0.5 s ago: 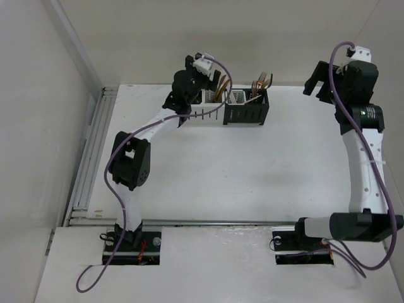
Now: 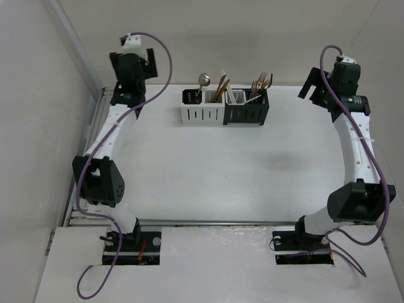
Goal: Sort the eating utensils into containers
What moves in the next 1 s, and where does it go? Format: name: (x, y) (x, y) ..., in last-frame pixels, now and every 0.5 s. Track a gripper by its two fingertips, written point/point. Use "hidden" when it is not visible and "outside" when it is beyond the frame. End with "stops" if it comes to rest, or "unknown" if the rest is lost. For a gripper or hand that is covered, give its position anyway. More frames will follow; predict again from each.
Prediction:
robot's left gripper: (126, 65)/(150, 62) (110, 105)/(135, 99) (111, 110)/(136, 103)

